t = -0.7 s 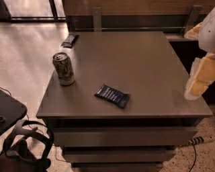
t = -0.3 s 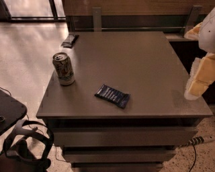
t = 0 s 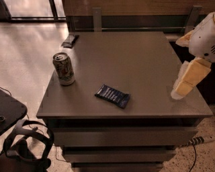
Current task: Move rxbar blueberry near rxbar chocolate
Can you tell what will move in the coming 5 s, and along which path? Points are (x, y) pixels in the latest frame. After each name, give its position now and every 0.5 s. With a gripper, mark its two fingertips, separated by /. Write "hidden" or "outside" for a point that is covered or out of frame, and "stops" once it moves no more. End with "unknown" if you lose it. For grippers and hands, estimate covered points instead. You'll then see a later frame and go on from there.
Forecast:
blue rxbar snack bar: (113, 96) (113, 96) (113, 96) (113, 96) (113, 96) (113, 96) (111, 98) (111, 99) (114, 92) (117, 76) (119, 43)
robot gripper: (175, 96)/(177, 42) (145, 102)/(154, 59) (127, 107)/(142, 69) (116, 111)/(136, 73) (109, 111)/(133, 72) (103, 108)/(125, 74) (100, 104)/(113, 83) (100, 101)/(107, 88) (102, 94)/(110, 81) (105, 77)/(112, 65) (107, 45)/(114, 34)

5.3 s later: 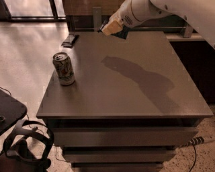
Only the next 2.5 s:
blue rxbar snack bar: (114, 29) (104, 25) (95, 32) (91, 34) (92, 33) (92, 32)
robot gripper: (103, 32)/(110, 20) (94, 27)/(100, 17) (85, 33)/(91, 24) (81, 35)/(88, 26) (82, 34)/(88, 26) (83, 33)/(88, 26)

